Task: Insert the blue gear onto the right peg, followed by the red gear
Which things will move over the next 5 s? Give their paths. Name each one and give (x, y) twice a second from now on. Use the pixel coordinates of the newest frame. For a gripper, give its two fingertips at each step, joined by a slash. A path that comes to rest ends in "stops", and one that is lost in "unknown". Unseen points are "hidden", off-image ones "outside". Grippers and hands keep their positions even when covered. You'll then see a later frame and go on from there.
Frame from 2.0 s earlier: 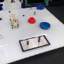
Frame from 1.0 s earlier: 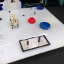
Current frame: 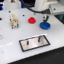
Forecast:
blue gear: (45, 26) (45, 26) (45, 26) (45, 26) (45, 26) (46, 26) (47, 25) (50, 22) (50, 22) (48, 26) (44, 31)
robot gripper: (45, 22)/(61, 20) (42, 28)/(58, 25) (40, 28)/(55, 26) (38, 28)/(53, 25) (39, 28)/(52, 25) (40, 28)/(51, 25) (41, 27)/(52, 25) (44, 24)/(55, 22) (43, 24)/(56, 21) (40, 28)/(54, 25) (37, 33)/(51, 30)

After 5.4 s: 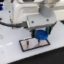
blue gear: (42, 35) (40, 36) (39, 40) (39, 41) stops
robot gripper: (34, 37)/(48, 34) (33, 38)/(47, 36) (31, 38)/(49, 35) (29, 37)/(48, 34) (28, 35)/(47, 32) (25, 31)/(43, 28) (23, 26)/(40, 23) (23, 22)/(39, 20) (23, 21)/(38, 19) (24, 22)/(38, 20) (24, 23)/(38, 20)

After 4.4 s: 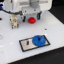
red gear: (32, 20) (32, 20) (32, 20) (32, 20) (34, 18) (36, 15) (38, 16) (40, 18) (41, 24) (42, 30) (42, 35)
robot gripper: (24, 22)/(38, 20) (24, 23)/(38, 20) (25, 23)/(38, 21) (28, 22)/(36, 21) (30, 20)/(38, 18) (31, 18)/(40, 16) (33, 19)/(42, 17) (35, 21)/(45, 19) (36, 27)/(46, 25) (36, 33)/(47, 31) (36, 38)/(47, 36)

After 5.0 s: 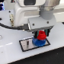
red gear: (42, 35) (42, 36) (41, 33) (41, 34) (40, 34) (39, 34) (40, 34) (40, 35) (40, 35) (40, 35) (40, 35)
robot gripper: (36, 38)/(47, 36) (36, 39)/(47, 36) (36, 36)/(47, 34) (35, 37)/(46, 35) (35, 37)/(45, 35) (34, 37)/(45, 35) (34, 37)/(45, 35) (34, 38)/(45, 35) (34, 38)/(45, 36) (35, 38)/(46, 36) (35, 38)/(46, 36)

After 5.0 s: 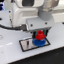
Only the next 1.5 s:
red gear: (40, 35) (40, 36) (40, 38) (39, 39)
robot gripper: (35, 38)/(46, 36) (34, 39)/(46, 37) (33, 40)/(47, 38) (32, 41)/(48, 38)

